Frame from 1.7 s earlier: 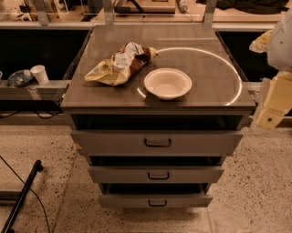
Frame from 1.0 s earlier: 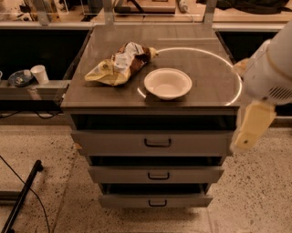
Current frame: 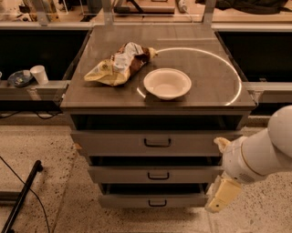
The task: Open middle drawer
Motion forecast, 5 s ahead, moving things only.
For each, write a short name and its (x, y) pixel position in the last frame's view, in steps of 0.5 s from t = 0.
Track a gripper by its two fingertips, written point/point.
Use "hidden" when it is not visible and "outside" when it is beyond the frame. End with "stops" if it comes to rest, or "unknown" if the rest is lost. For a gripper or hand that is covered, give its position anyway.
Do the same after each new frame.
robot gripper: (214, 140)/(207, 209) (213, 142)/(206, 211) (204, 157)/(200, 226) (201, 167)/(198, 230) (198, 170)/(198, 231) (196, 168)/(198, 226) (195, 162)/(198, 214) (194, 160)/(198, 210) (193, 159)/(199, 206) (190, 165)/(193, 196) (191, 171)/(192, 187)

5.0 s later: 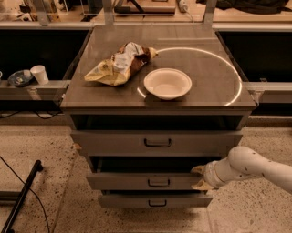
gray drawer with black handle: (156, 175) (156, 179) (156, 180) (156, 180) (156, 180) (156, 182) (156, 185) (157, 189) stops
robot gripper: (191, 171)/(192, 187) (191, 174)/(193, 191) (192, 167)/(196, 198) (193, 160)/(199, 205) (192, 166)/(201, 214) (194, 178)/(202, 215) (195, 190)/(202, 215) (196, 193)/(202, 215) (192, 187)/(202, 220) (192, 183)/(206, 230) (192, 189)/(202, 227)

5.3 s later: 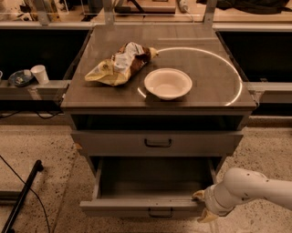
gray drawer with black handle: (157, 189) (157, 191) (157, 193) (157, 192) (157, 191) (157, 191) (157, 191) (157, 191) (157, 191) (157, 194) (157, 198)
robot gripper: (192, 197)/(198, 221) (197, 202)/(200, 218) (200, 206)/(202, 216) (202, 210)/(203, 215) (201, 209)/(203, 214) (200, 199)/(205, 224) (199, 184)/(216, 231) (197, 186)/(214, 231) (197, 196)/(209, 231) (199, 204)/(205, 227) (205, 214)/(207, 228)

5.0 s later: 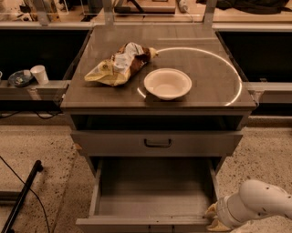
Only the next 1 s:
robot gripper: (205, 214)/(207, 228) (208, 210)/(213, 229) (210, 194)/(226, 231)

